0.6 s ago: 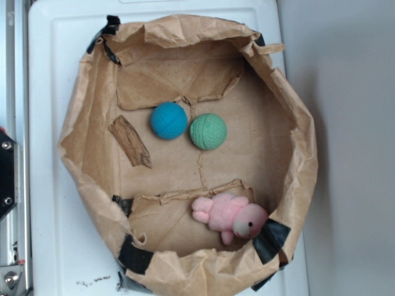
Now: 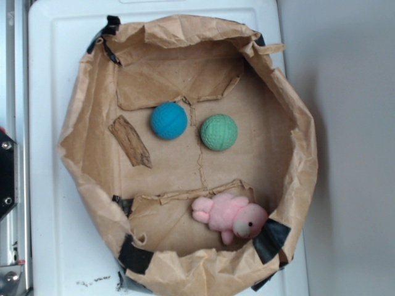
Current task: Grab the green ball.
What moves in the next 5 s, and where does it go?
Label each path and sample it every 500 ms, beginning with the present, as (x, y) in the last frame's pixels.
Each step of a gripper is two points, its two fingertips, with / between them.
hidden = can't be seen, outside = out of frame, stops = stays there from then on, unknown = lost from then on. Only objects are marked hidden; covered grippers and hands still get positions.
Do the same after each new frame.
pink plush bunny: (231, 216) (231, 216) (231, 216) (231, 216) (231, 216) (232, 216) (239, 211) (239, 210) (232, 212) stops
black robot gripper: outside outside (162, 99)/(159, 184) (177, 101)/(175, 182) (204, 104)/(201, 179) (230, 115)/(227, 183) (249, 123)/(244, 187) (251, 124)/(245, 187) (233, 111)/(228, 176) (222, 96)/(218, 159) (222, 106)/(217, 160)

